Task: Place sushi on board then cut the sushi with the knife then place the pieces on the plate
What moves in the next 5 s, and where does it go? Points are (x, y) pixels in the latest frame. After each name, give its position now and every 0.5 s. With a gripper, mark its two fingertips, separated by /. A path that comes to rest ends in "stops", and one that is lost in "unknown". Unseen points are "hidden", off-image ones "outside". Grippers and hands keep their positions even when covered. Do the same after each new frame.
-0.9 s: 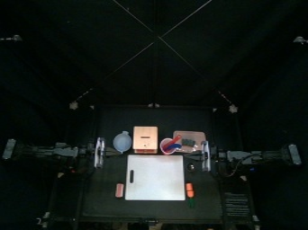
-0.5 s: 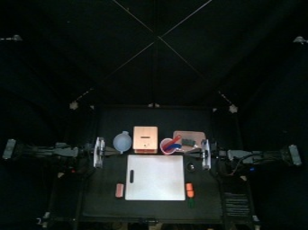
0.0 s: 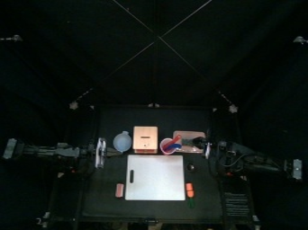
dark green sushi roll: (188, 143) (188, 143) (188, 143) (188, 143) (188, 143) (188, 143) (188, 143) (188, 141) (190, 138) (194, 138) (194, 143)
robot's right gripper: (189, 142)/(190, 141) (192, 138)/(193, 137) (188, 144)/(193, 134) (189, 144)/(193, 135) (187, 144)/(191, 135) (187, 146)/(191, 138) (185, 146)/(189, 137) (186, 145)/(189, 138) (187, 143)/(191, 136) (191, 142)/(196, 136) (194, 148)/(199, 143)

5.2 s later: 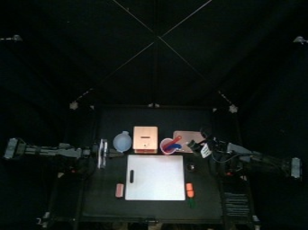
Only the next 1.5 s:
dark green sushi roll: (193, 146) (186, 154) (178, 162) (168, 170)
robot's right gripper: (191, 150)/(196, 145) (185, 158)/(189, 153) (178, 167)/(183, 162) (165, 174)/(172, 171)

